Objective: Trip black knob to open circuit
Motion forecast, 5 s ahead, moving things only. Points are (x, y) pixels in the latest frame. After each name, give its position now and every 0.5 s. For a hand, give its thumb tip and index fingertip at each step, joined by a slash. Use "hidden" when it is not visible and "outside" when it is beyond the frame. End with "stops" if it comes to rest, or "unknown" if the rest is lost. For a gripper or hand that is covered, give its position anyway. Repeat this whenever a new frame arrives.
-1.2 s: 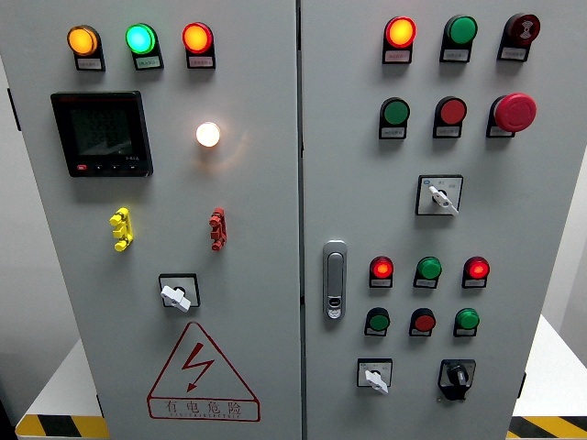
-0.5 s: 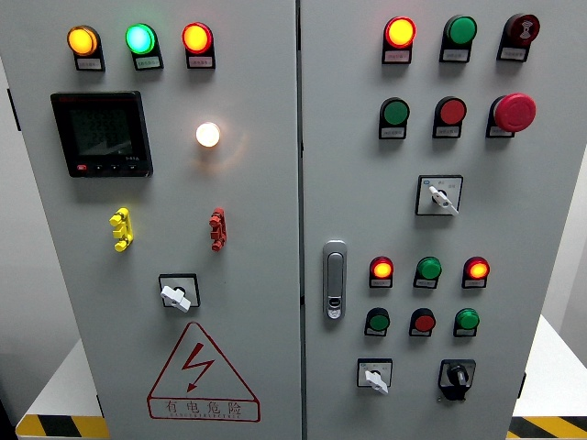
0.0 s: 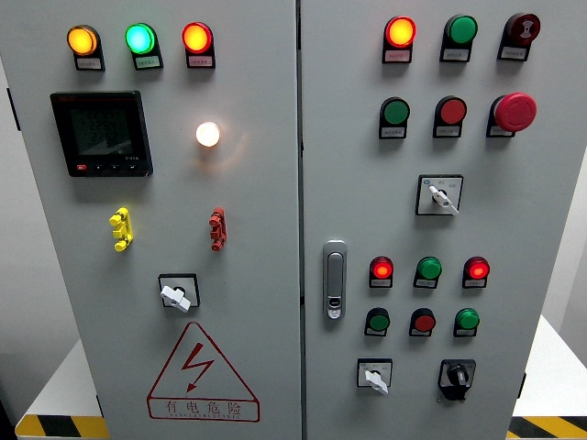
right robot hand: outside outside outside outside outside outside (470, 438)/(477, 431) (463, 435)/(471, 414) (459, 430)/(467, 402) (464, 427)/(472, 400) (457, 420)/(467, 394)

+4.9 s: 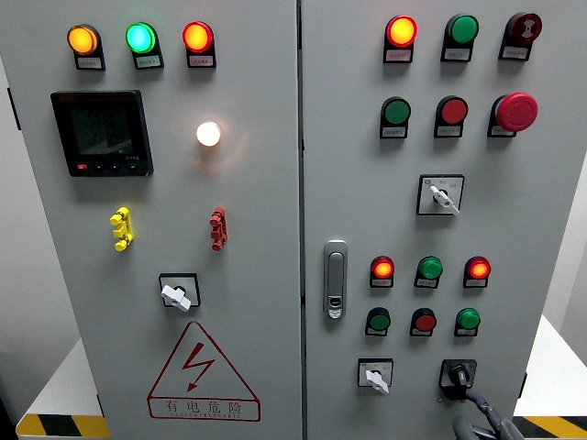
right robot hand: (458, 421)/(467, 394) (455, 421)/(466, 394) (452, 422)/(464, 394) (449, 421)/(462, 394) (446, 421)/(460, 394) (443, 420)/(458, 393) (444, 420)/(459, 394) (457, 420)/(468, 393) (473, 421)/(482, 394) (486, 425)/(494, 398) (486, 429)/(494, 402)

